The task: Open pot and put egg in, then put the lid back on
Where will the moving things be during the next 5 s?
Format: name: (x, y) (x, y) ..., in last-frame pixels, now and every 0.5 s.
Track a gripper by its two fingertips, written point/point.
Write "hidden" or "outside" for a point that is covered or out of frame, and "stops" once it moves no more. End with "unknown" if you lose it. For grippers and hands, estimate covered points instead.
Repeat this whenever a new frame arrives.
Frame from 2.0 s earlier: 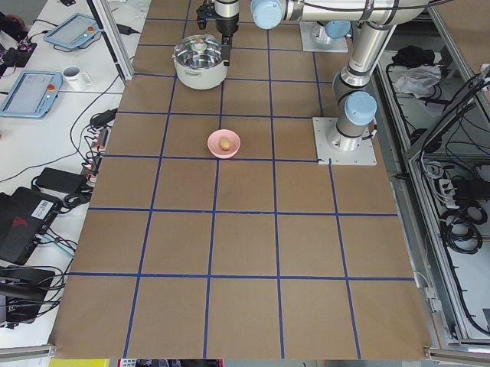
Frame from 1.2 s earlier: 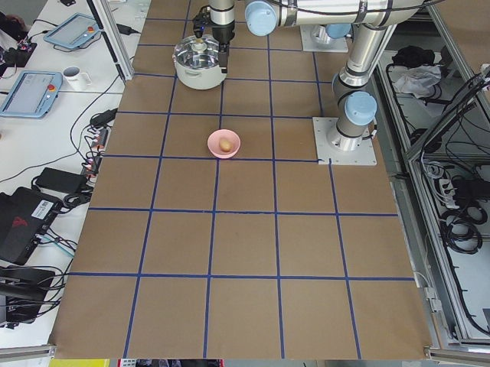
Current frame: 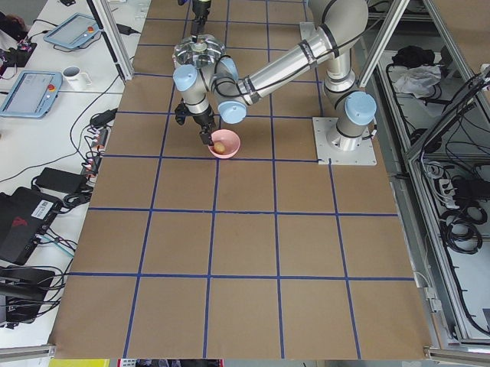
brown egg: (219, 148) (222, 146) (223, 145) (222, 146) (222, 146) (221, 144) (220, 142) (213, 113) (205, 78) (200, 56) (204, 62)
glass pot lid: (199, 50) (199, 50) (200, 46) (200, 39) (202, 30) (205, 15) (209, 1) hidden hidden hidden hidden
robot's left gripper: (212, 144)/(214, 127) (217, 152)/(220, 135) (219, 152)/(222, 135) (220, 153)/(223, 136) (222, 152)/(224, 141) (222, 151)/(224, 143) (218, 146)/(220, 138) (206, 114)/(209, 105) (193, 73)/(196, 66) (198, 54)/(202, 48) (202, 64)/(206, 58)
robot's right gripper: (195, 41)/(202, 32) (195, 46)/(202, 38) (196, 47)/(200, 41) (196, 42)/(200, 37) (199, 23)/(201, 18) (203, 4)/outside outside outside outside outside outside

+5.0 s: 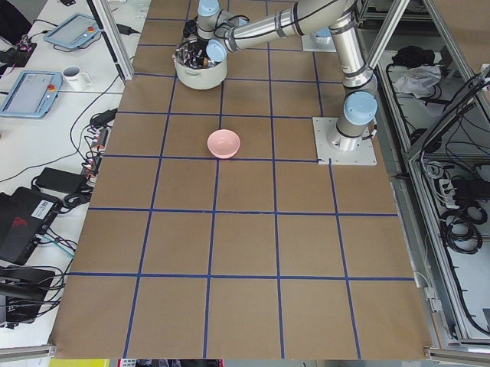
glass pot lid: hidden hidden hidden hidden hidden (201, 6) (200, 18) (198, 40) (198, 46) (199, 48) (200, 49)
robot's left gripper: (202, 64)/(206, 57) (203, 69)/(207, 62) (202, 66)/(208, 54) (208, 52)/(215, 39) (226, 51)/(230, 36) (237, 58)/(239, 42) (238, 60)/(240, 45) (238, 60)/(240, 45) (238, 60)/(240, 45) (237, 56)/(240, 41) (238, 55)/(240, 40)
robot's right gripper: outside outside outside outside outside outside (196, 23)/(199, 19) (194, 36)/(198, 32) (194, 39)/(199, 35) (196, 41)/(201, 37) (197, 42)/(201, 38)

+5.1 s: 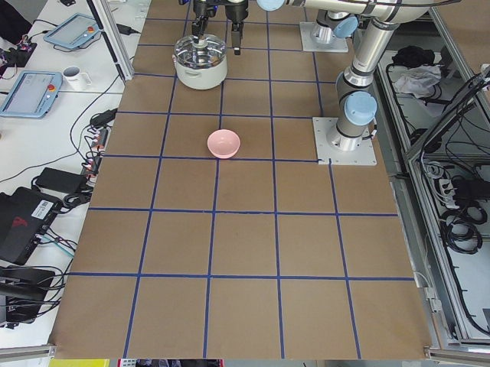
robot's right gripper: (197, 42)/(201, 38) (198, 43)/(202, 39) (198, 44)/(202, 40) (198, 44)/(202, 40) (198, 44)/(202, 40) (198, 44)/(202, 40) (196, 44)/(203, 37) (196, 26)/(202, 18) outside outside outside

